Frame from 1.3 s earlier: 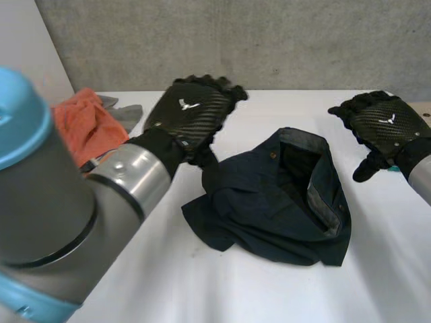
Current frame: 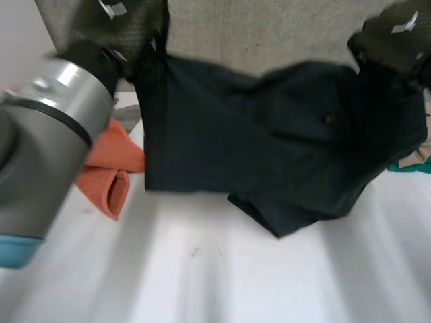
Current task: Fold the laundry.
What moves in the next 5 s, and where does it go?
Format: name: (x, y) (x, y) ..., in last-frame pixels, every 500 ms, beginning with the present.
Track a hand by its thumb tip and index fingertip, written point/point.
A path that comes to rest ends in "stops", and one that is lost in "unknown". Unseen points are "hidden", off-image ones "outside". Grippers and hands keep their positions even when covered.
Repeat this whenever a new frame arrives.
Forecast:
dark navy shorts: (281, 138) (277, 145) (273, 153) (269, 160) (260, 159) (265, 197) (274, 208) (273, 184) (273, 180) (272, 182) (270, 186)
left robot hand: (156, 77)/(162, 57) (165, 119)/(176, 89) (175, 161)/(191, 121) (185, 203)/(205, 153) (181, 170)/(201, 131) (175, 266)/(199, 222) (206, 198)/(222, 164) (218, 128)/(228, 88) (218, 142)/(229, 97) (217, 141)/(231, 87) (216, 133)/(234, 68)
right robot hand: (374, 83)/(355, 56) (363, 118)/(345, 85) (353, 153)/(336, 113) (343, 188)/(326, 142) (330, 230)/(307, 190) (366, 244)/(338, 219) (373, 213)/(348, 185) (348, 157)/(334, 118) (352, 206)/(337, 159) (335, 195)/(317, 139) (310, 163)/(290, 97)

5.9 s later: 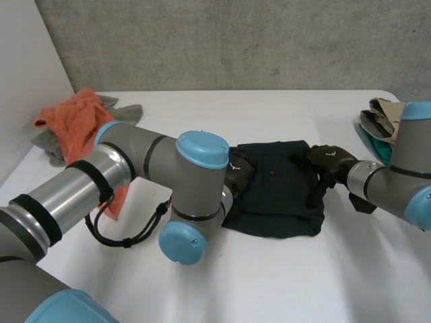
dark navy shorts: (271, 189) (270, 189) (268, 187) (279, 169) (352, 113) (410, 76) (406, 118) stops
orange towel: (96, 147) (96, 147) (96, 147) (96, 147) (96, 147) (96, 147) (96, 147) (96, 147) (97, 147) (134, 152) (267, 180)
left robot hand: (239, 194)/(255, 168) (241, 178)/(264, 122) (246, 168)/(277, 100) (247, 170)/(279, 103) (262, 171)/(299, 97) (276, 175)/(317, 95) (285, 186)/(329, 105) (250, 150)/(290, 59) (81, 131)/(97, 84) (126, 145)/(136, 119) (234, 175)/(248, 127)
right robot hand: (311, 204)/(294, 158) (320, 197)/(295, 143) (298, 233)/(271, 175) (287, 215)/(266, 165) outside outside outside outside (399, 129)/(369, 60) (363, 180)/(343, 114) (373, 178)/(358, 106)

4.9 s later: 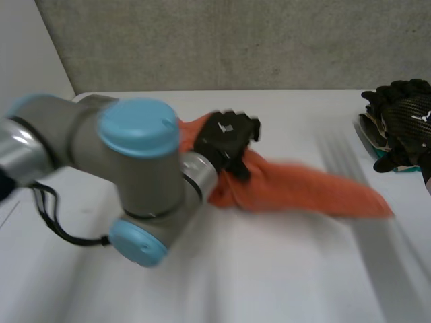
orange towel: (267, 175) (264, 200) (267, 192) (269, 184) (268, 179) (266, 173) (264, 168) (264, 164) (264, 146) (243, 103) (232, 179)
left robot hand: (244, 178)/(257, 133) (194, 165)/(214, 105) (182, 148)/(200, 106) (170, 138)/(186, 112) (163, 152)/(177, 126) (154, 143)/(168, 115) (144, 133)/(159, 104) (139, 121)/(153, 91) (145, 103)/(155, 78) (138, 125)/(148, 95) (140, 201)/(156, 160)
right robot hand: (378, 167)/(364, 95) (355, 220)/(333, 152) (335, 201)/(316, 149) (326, 175)/(309, 139) (356, 129)/(341, 106) (380, 123)/(366, 96) (405, 117)/(390, 86) (417, 112)/(403, 80) (381, 111)/(371, 88) (367, 132)/(356, 105) (349, 196)/(339, 172)

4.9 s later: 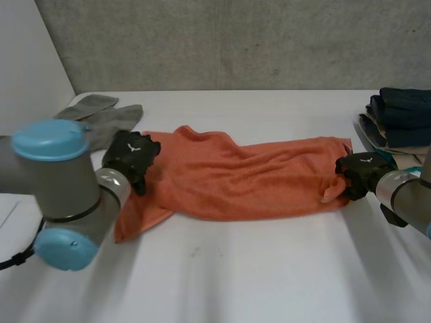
orange towel: (232, 179) (232, 179) (238, 174) (241, 133) (244, 93) (248, 89) (254, 139) (257, 168) (235, 154) (235, 182) (244, 98)
left robot hand: (141, 192)/(156, 152) (137, 238)/(154, 190) (137, 205)/(148, 178) (129, 160)/(139, 133) (122, 115)/(131, 88) (121, 102)/(129, 74) (128, 137)/(137, 108) (133, 159)/(143, 130) (97, 143)/(106, 114) (93, 171)/(107, 143) outside
right robot hand: (349, 195)/(339, 171) (348, 201)/(338, 176) (354, 194)/(343, 169) (363, 165)/(353, 138) (371, 136)/(362, 108) (371, 142)/(362, 110) (358, 201)/(348, 163) (345, 230)/(337, 192) (377, 190)/(368, 160) (404, 184)/(383, 157) outside

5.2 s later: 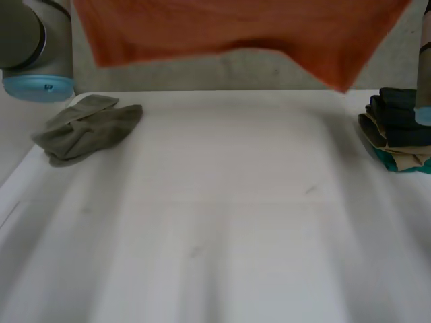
orange towel: (242, 26) (231, 122) (245, 194) (260, 197) (270, 195) (281, 194) (275, 194) (259, 194) (242, 195) (238, 195) (236, 195)
left robot hand: outside (104, 156)/(115, 129) (114, 219)/(130, 192) (131, 187)/(144, 158) (134, 192)/(149, 150) (137, 197)/(155, 142) (153, 197)/(173, 138) (178, 195)/(200, 137) (204, 192)/(226, 137) (194, 184)/(212, 134) (177, 175)/(187, 131)
right robot hand: outside (373, 152)/(356, 126) (387, 213)/(364, 188) (384, 189)/(367, 166) outside outside outside outside (288, 240)/(263, 183) (291, 236)/(268, 186) (295, 231)/(274, 190)

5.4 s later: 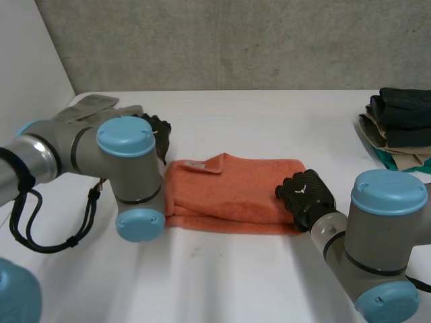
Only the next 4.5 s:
orange towel: (235, 195) (236, 195) (238, 197) (245, 205) (233, 207) (231, 208) (230, 208) (227, 205) (243, 170) (311, 59)
left robot hand: (162, 168)/(168, 128) (211, 173)/(228, 130) (154, 147)/(162, 112) (153, 165)/(164, 109) (164, 159)/(174, 97) (182, 170)/(200, 107) (200, 180)/(225, 117) (207, 186)/(233, 124) (210, 178)/(236, 114) (220, 156)/(249, 85)
right robot hand: (298, 227)/(279, 193) (302, 230)/(283, 196) (318, 233)/(298, 200) (293, 191)/(270, 154) (244, 201)/(205, 140) (251, 219)/(215, 160) (258, 236)/(226, 180) (252, 236)/(224, 189) (265, 179)/(243, 143) (341, 52)/(329, 13)

